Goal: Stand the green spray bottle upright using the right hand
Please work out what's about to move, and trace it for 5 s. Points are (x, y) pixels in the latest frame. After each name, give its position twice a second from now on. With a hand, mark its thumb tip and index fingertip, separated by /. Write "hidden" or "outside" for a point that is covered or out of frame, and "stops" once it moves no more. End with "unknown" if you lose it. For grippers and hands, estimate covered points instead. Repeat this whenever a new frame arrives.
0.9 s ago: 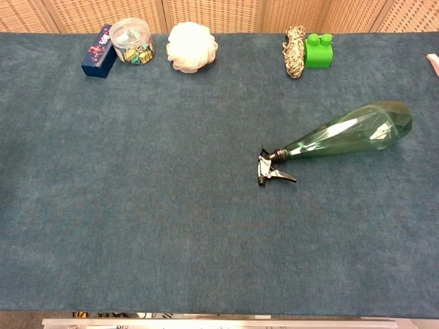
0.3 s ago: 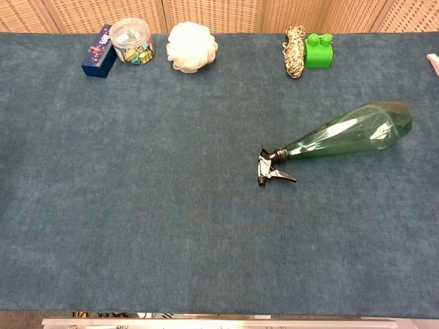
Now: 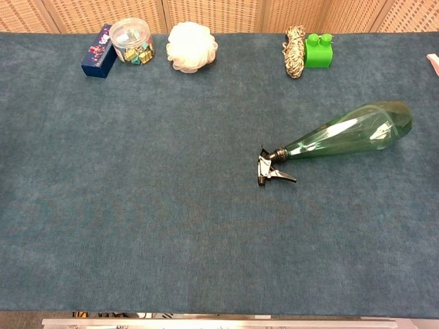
right robot hand: outside (417, 123)/(388, 71) (382, 130)/(349, 84) (357, 138)/(324, 97) (345, 146)/(311, 108) (337, 153)/(304, 116) (336, 156)/(303, 120) (335, 157)/(304, 122) (334, 158)/(305, 126) (334, 158)/(311, 130) (338, 151)/(315, 122)

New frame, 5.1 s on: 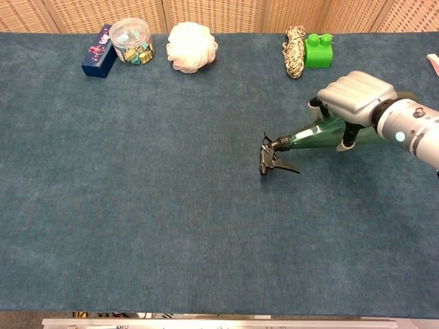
green spray bottle: (347, 125) (337, 115) (320, 88) (324, 72) (341, 75) (344, 82) stops
right robot hand: (339, 149)/(316, 119) (332, 134)/(314, 97) (317, 110)/(313, 61) (321, 91)/(334, 41) (338, 83)/(360, 46) (340, 90)/(359, 54) (336, 91)/(355, 56) (332, 96)/(350, 56) (329, 101)/(345, 47) (328, 106)/(349, 39) (350, 96)/(374, 14)

